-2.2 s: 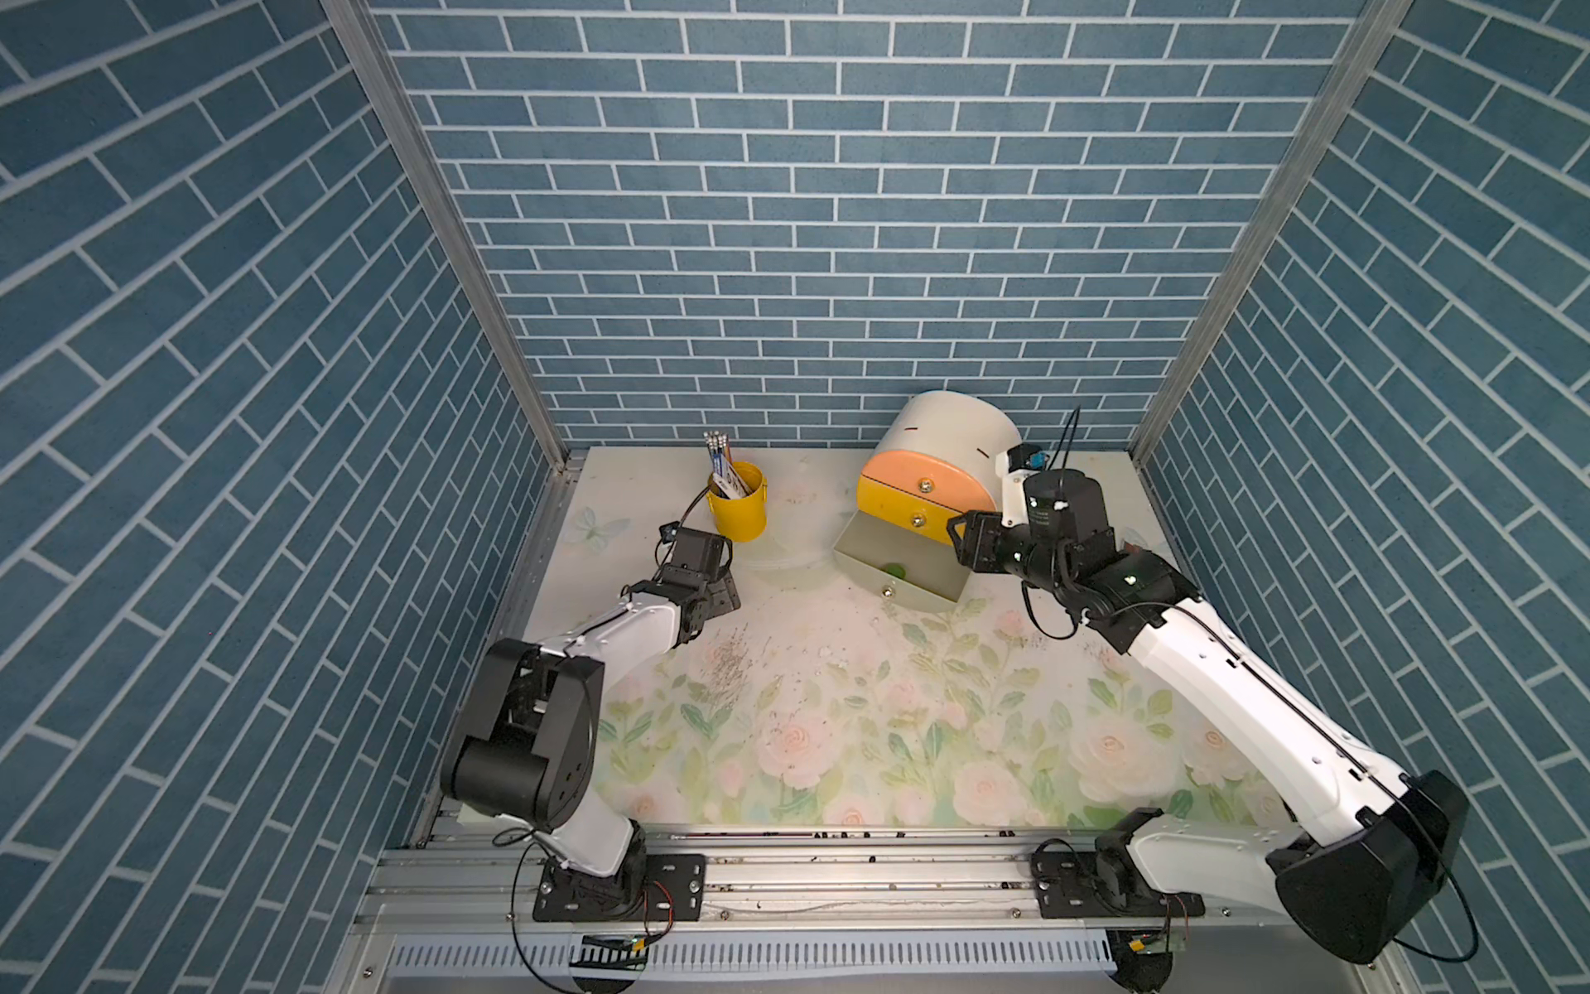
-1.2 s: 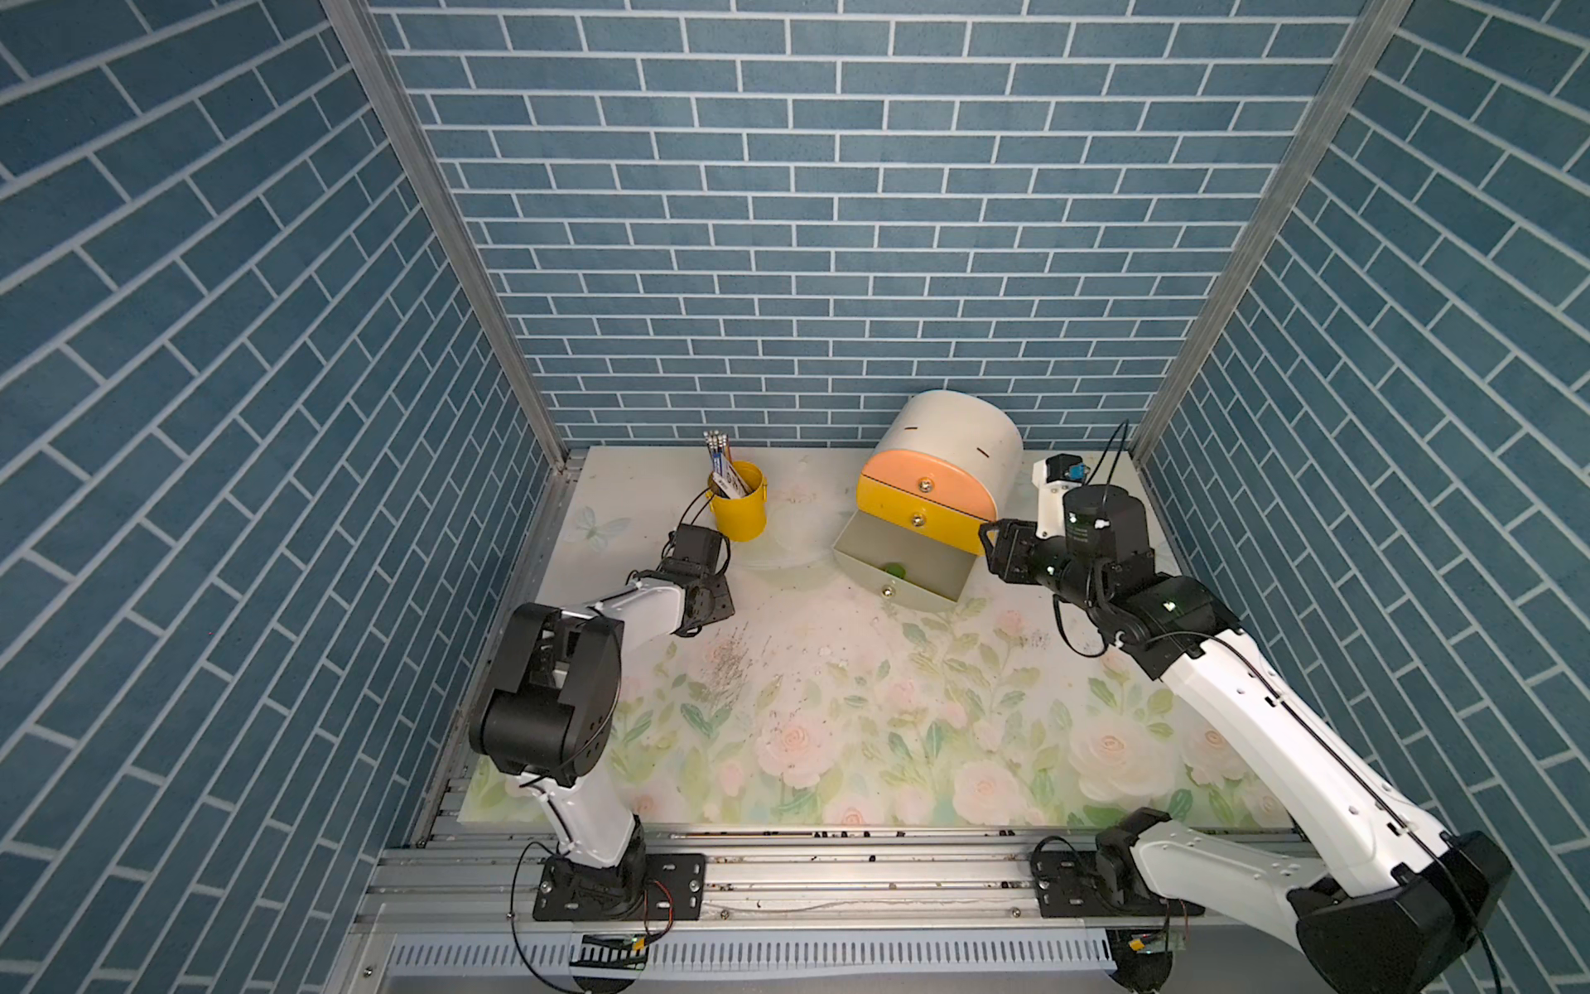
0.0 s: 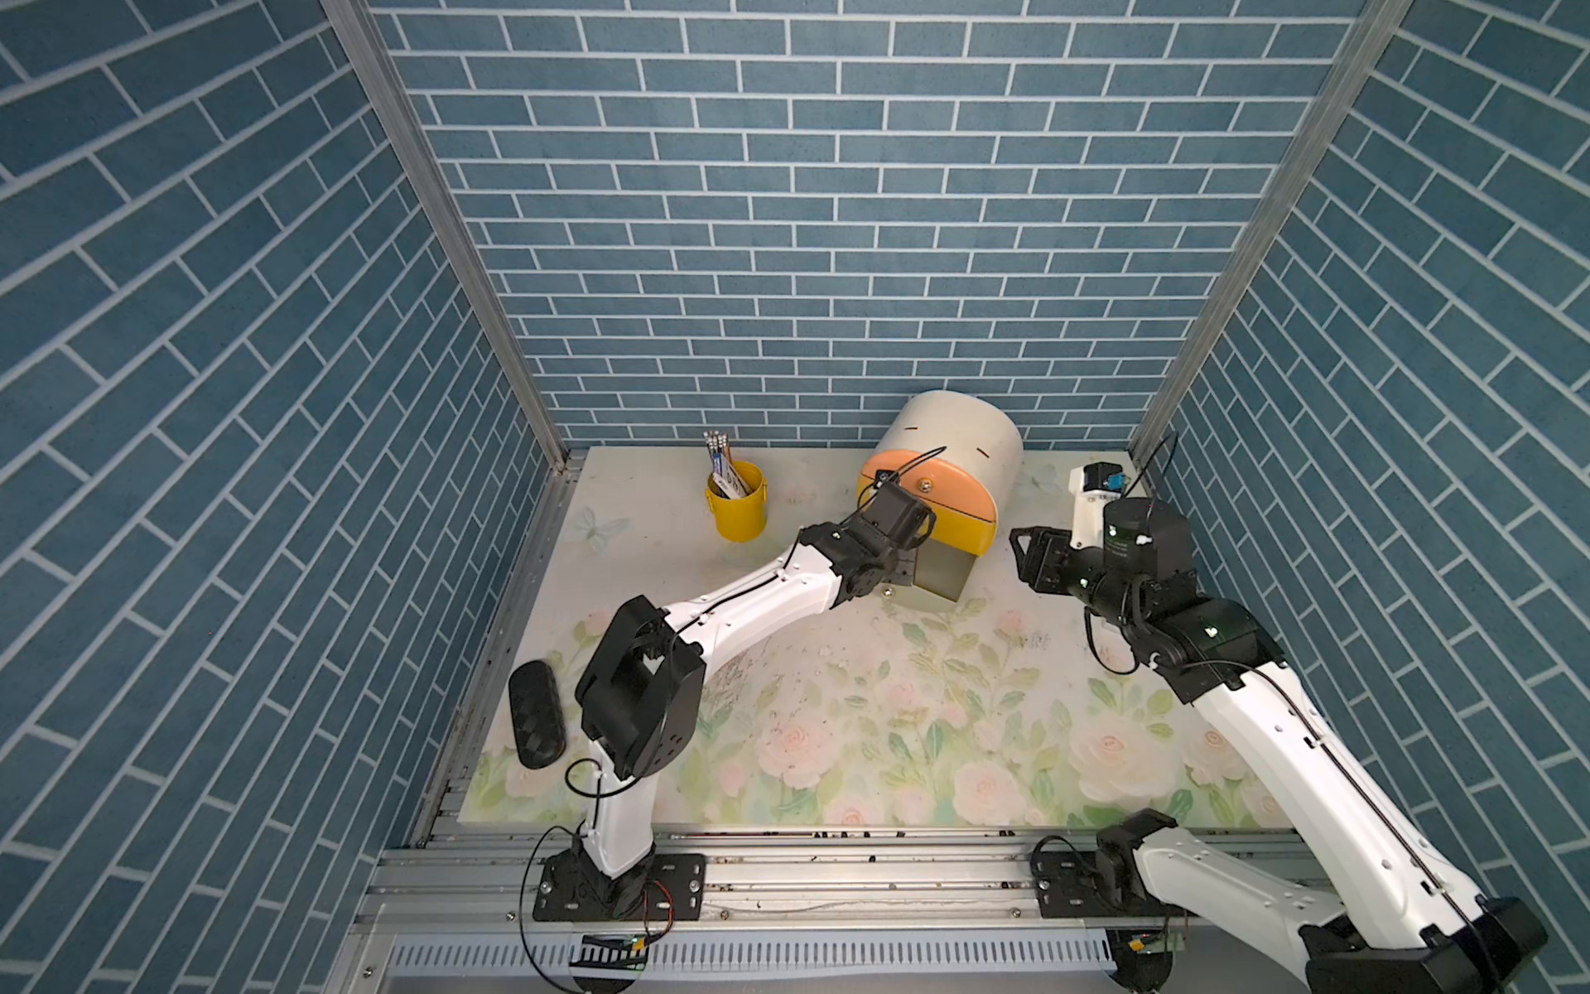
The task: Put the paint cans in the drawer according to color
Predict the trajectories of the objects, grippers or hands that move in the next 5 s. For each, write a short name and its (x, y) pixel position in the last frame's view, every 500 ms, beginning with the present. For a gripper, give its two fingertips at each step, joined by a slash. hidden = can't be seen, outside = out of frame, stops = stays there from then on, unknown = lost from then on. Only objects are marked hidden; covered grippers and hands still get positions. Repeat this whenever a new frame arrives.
robot's left gripper: (878, 549)/(900, 552) (888, 550)/(909, 554) (892, 553)/(912, 557) (885, 548)/(917, 555) (869, 533)/(907, 539) (831, 582)/(878, 594) (844, 608)/(884, 619) (871, 604)/(900, 612) (878, 596)/(900, 601) (886, 589)/(900, 592) (892, 584)/(903, 587)
robot's right gripper: (1014, 533)/(1051, 537) (1016, 535)/(1053, 538) (1017, 534)/(1053, 538) (1020, 529)/(1056, 533) (1010, 501)/(1045, 506) (1007, 426)/(1039, 431) (983, 415)/(1011, 417) (971, 409)/(998, 409) (952, 415)/(978, 412) (942, 422)/(968, 417) (941, 422)/(967, 417)

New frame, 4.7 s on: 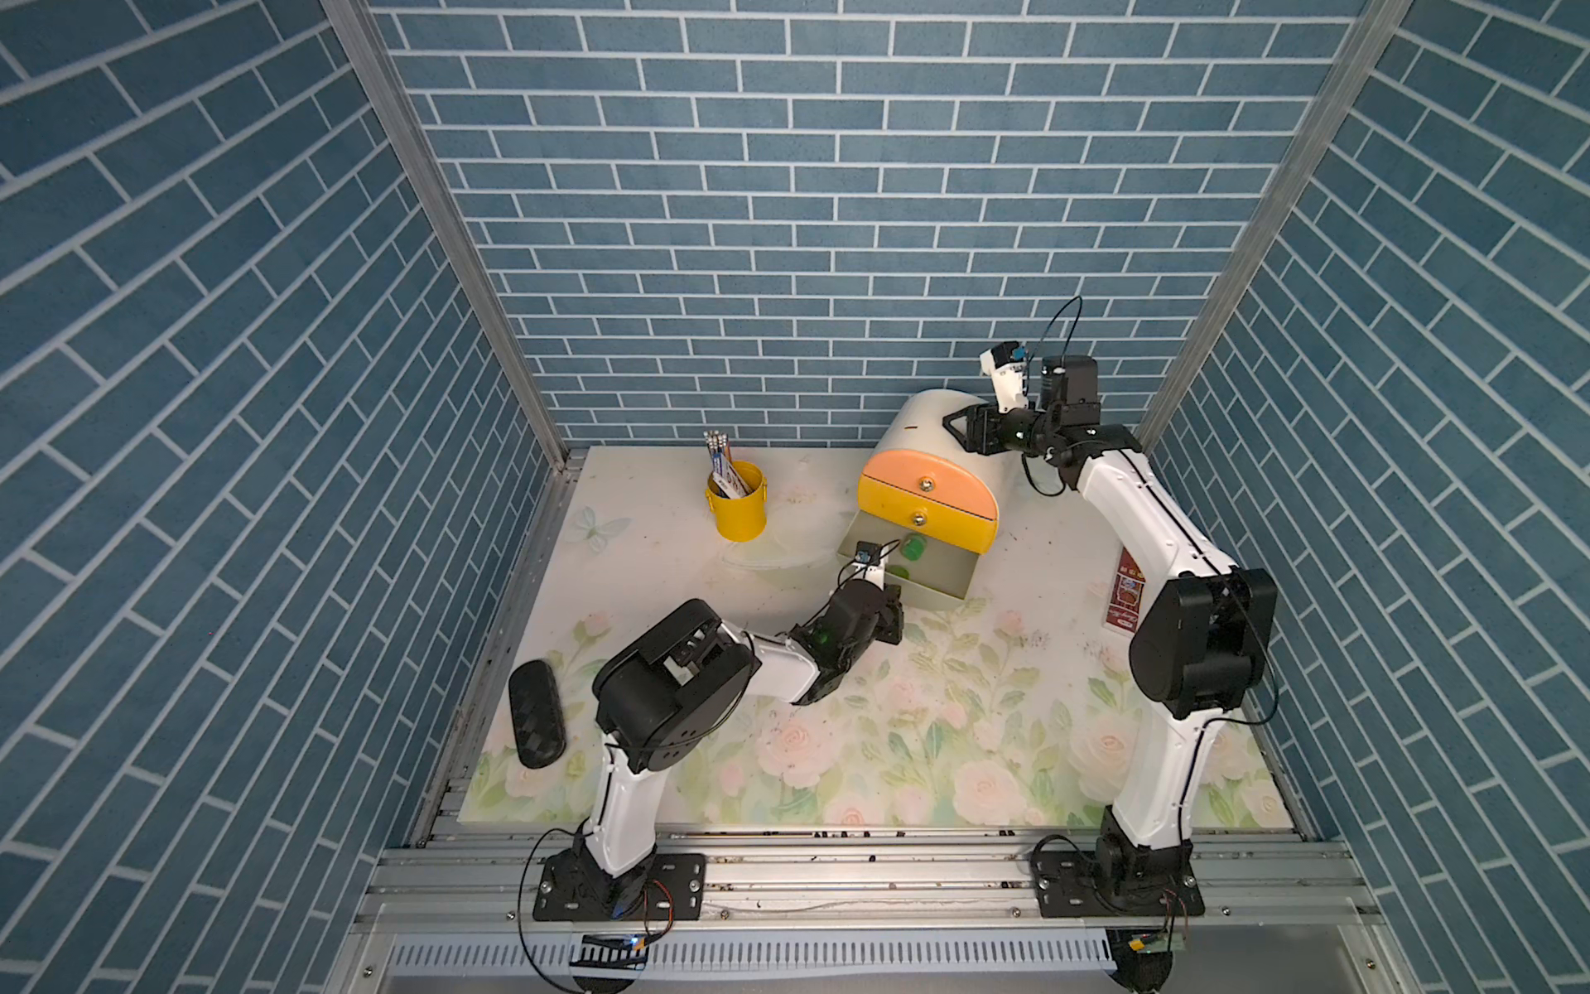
robot's left gripper: (889, 588)/(900, 591) (893, 580)/(904, 582) (899, 561)/(913, 564) (898, 547)/(913, 549) (904, 538)/(919, 540) (907, 534)/(923, 535) (893, 535)/(917, 538) (779, 494)/(839, 491) (593, 566)/(655, 538) (557, 614)/(615, 582) (580, 601)/(642, 581)
robot's right gripper: (942, 422)/(968, 417) (941, 422)/(967, 417) (941, 423)/(967, 417) (941, 423)/(967, 417) (940, 423)/(966, 416) (940, 423)/(966, 417) (941, 423)/(972, 414) (986, 456)/(1038, 444) (1028, 570)/(1092, 570) (1047, 589)/(1112, 592) (1051, 583)/(1115, 587)

